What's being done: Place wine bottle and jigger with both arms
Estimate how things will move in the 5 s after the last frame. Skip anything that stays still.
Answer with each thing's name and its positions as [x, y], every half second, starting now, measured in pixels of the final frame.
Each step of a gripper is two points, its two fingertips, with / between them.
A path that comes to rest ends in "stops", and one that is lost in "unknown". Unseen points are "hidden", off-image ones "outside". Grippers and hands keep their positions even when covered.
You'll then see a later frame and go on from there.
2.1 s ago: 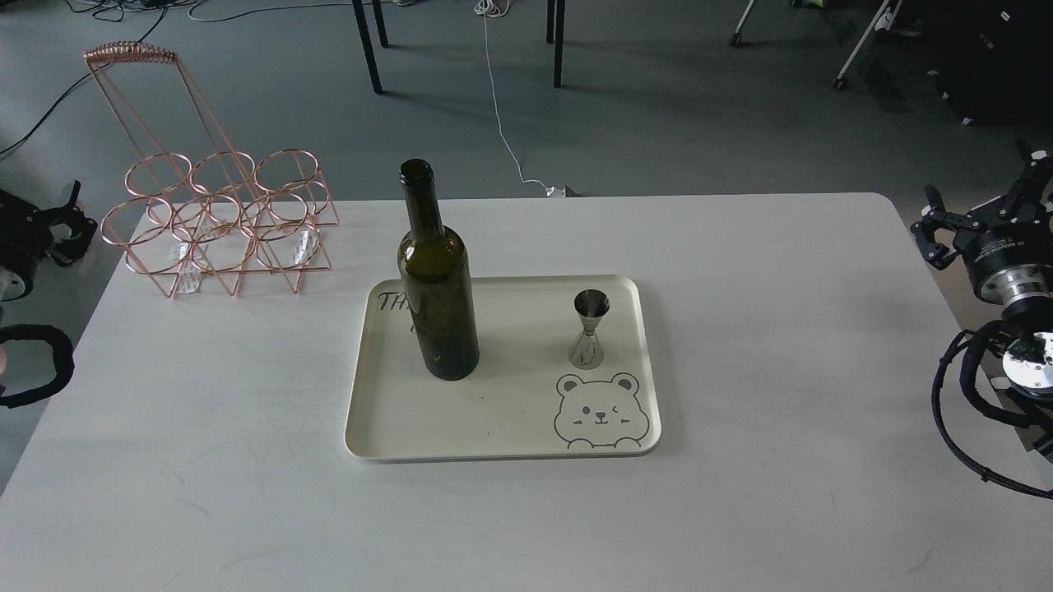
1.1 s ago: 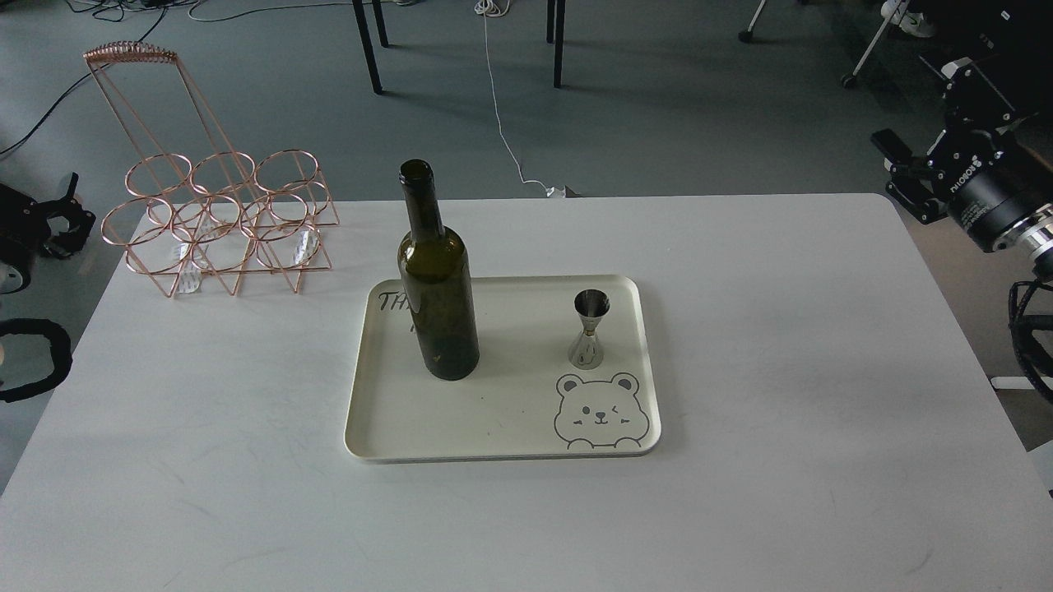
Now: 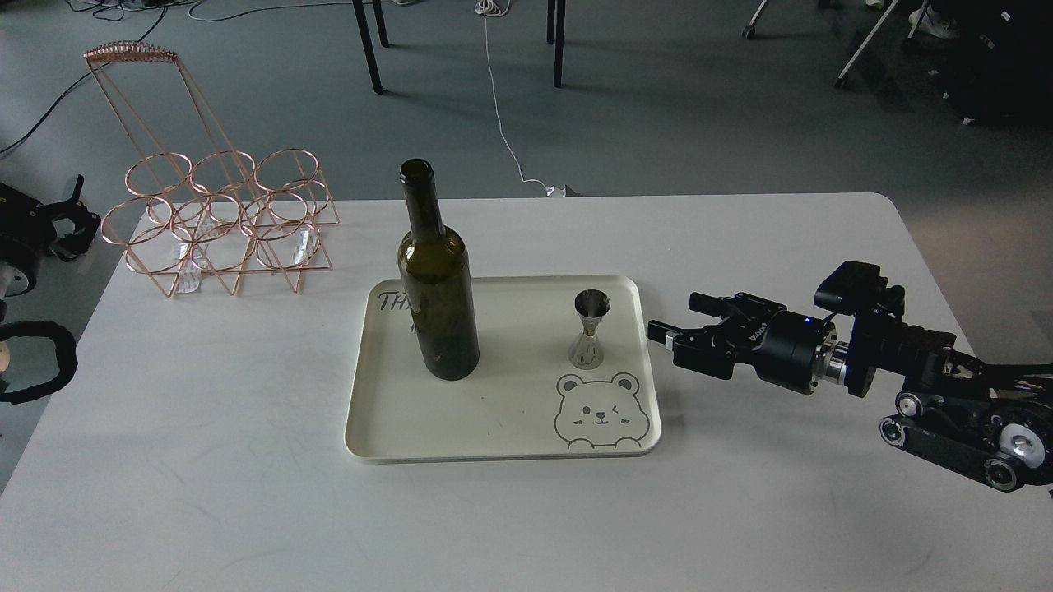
steel jigger: [589, 329] [589, 329] [589, 329] [589, 327] [587, 308] [586, 290] [755, 231] [874, 301] [860, 307] [848, 306] [833, 309]
robot's left gripper: outside/[75, 179] outside/[77, 182] outside/[74, 181] outside/[72, 181] outside/[72, 175] outside/[54, 171] stops
robot's right gripper: [652, 331]/[690, 305] [590, 342]/[624, 313] [571, 333]/[600, 307] [574, 339]/[595, 318] [579, 326]/[582, 323] [577, 290]/[580, 287] [737, 220]/[741, 218] [861, 294]/[865, 294] [848, 300]/[857, 300] [826, 302]/[861, 302] [809, 300]/[854, 299]

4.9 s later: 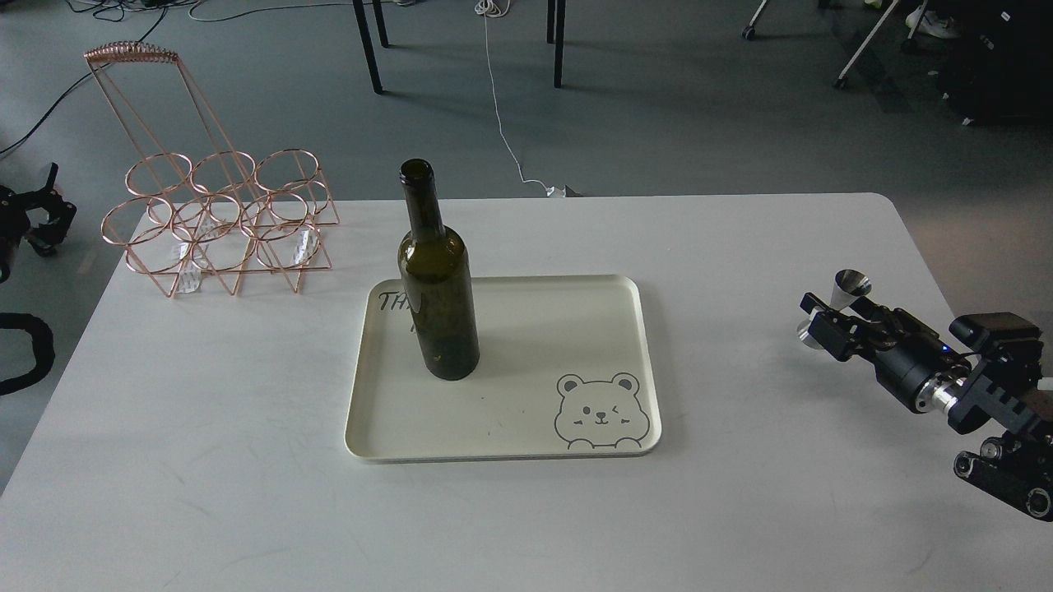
dark green wine bottle: [438, 283] [438, 283] [438, 283] [438, 283] [438, 283] [438, 283] [438, 283] [438, 283] [438, 283] [434, 281] [405, 195]
robot's left gripper: outside/[50, 167] outside/[48, 167] outside/[41, 151] outside/[11, 69] outside/[140, 71] [330, 139]/[281, 114] [410, 282]/[374, 219] [432, 265]/[395, 210] [458, 242]/[424, 197] [445, 218]/[429, 199] [426, 150]/[415, 136]
robot's right gripper: [805, 302]/[849, 301] [840, 293]/[887, 292] [898, 139]/[955, 135] outside outside/[957, 23] outside/[996, 34] outside/[1008, 26] outside/[1012, 23] outside/[1013, 23] stops

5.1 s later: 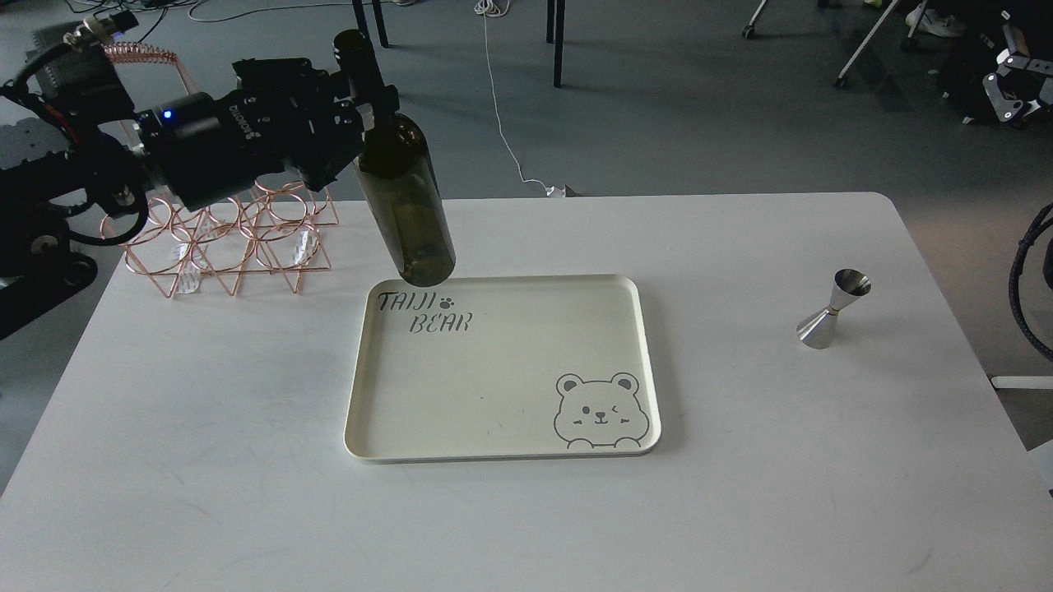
dark green wine bottle: [398, 174] [301, 122] [229, 92] [251, 106] [242, 124] [246, 142] [257, 162] stops
robot's left gripper: [400, 107]/[388, 93] outside outside [233, 0]/outside [235, 22]/[219, 15] [232, 52]/[215, 45] [249, 89]/[226, 80] [257, 92]/[209, 76] [266, 94]/[215, 77] stops
robot's right gripper: outside/[1019, 22] outside/[1016, 21] outside/[1032, 18] outside/[1035, 17] outside/[1033, 17] outside/[1039, 13] outside/[1040, 13] stops

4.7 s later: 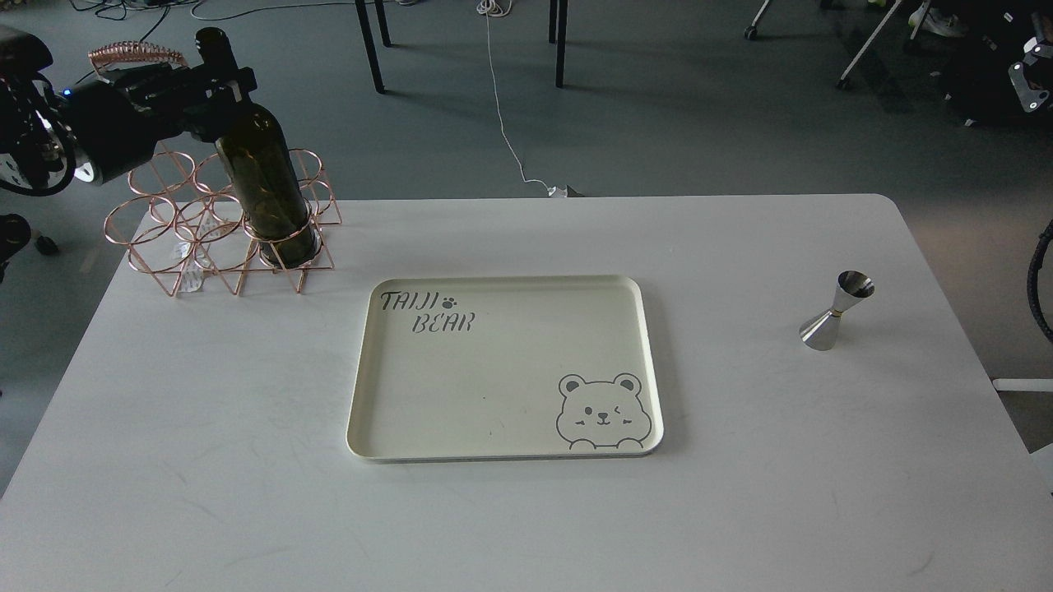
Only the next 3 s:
dark green wine bottle: [262, 164] [263, 171] [262, 176] [260, 183] stops
robot's left gripper: [268, 95]/[212, 79] [266, 99]/[210, 84] [266, 100]/[210, 86] [267, 105]/[211, 91] [260, 99]/[203, 87] outside outside
robot's right gripper: outside/[1047, 9] outside/[1048, 8] outside/[1048, 8] outside/[1049, 8] outside/[1048, 8] outside outside

